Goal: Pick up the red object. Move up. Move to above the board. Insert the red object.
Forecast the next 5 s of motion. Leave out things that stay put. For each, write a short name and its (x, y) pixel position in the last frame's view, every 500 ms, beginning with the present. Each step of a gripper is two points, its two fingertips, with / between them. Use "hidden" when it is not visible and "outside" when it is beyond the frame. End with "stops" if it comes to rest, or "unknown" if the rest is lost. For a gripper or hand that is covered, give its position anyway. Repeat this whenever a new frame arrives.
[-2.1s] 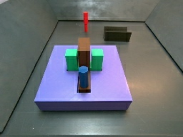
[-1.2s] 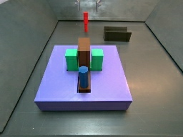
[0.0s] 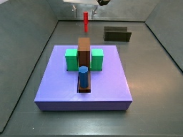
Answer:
red peg: (86, 22) (86, 22) (84, 22) (83, 21) (83, 21) (83, 18) (82, 13) hidden hidden hidden hidden
gripper: (92, 18)/(76, 17) (92, 19)/(76, 17) (92, 19)/(76, 18) (87, 18)/(80, 18) (87, 18)/(80, 17) (87, 19)/(79, 19) (86, 9)/(79, 9) outside outside outside outside

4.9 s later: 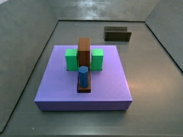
red peg: hidden (87, 5) (86, 18) (85, 25) (83, 33) (83, 36) (83, 37) (84, 41) (85, 43) stops
brown T-shaped block: (84, 63) (84, 63) (84, 63) (84, 63) (84, 63) (83, 64) (82, 64) (84, 64) (85, 64) (85, 57) (85, 59)
blue hexagonal peg: (83, 77) (83, 77) (83, 77) (83, 77) (83, 77) (82, 77) (81, 78) (83, 77) (84, 77) (85, 62) (85, 64)
gripper: outside outside (92, 13)/(79, 13) (90, 28)/(78, 28) (89, 30)/(77, 30) (88, 32)/(76, 32) (88, 33)/(76, 32) (91, 39)/(80, 38) (91, 40)/(80, 40) (92, 38)/(82, 37) (91, 38)/(81, 37)

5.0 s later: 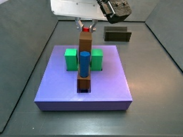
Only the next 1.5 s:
brown T-shaped block: (85, 59) (84, 61) (83, 63) (83, 64)
blue hexagonal peg: (85, 64) (83, 71) (83, 72) (83, 77)

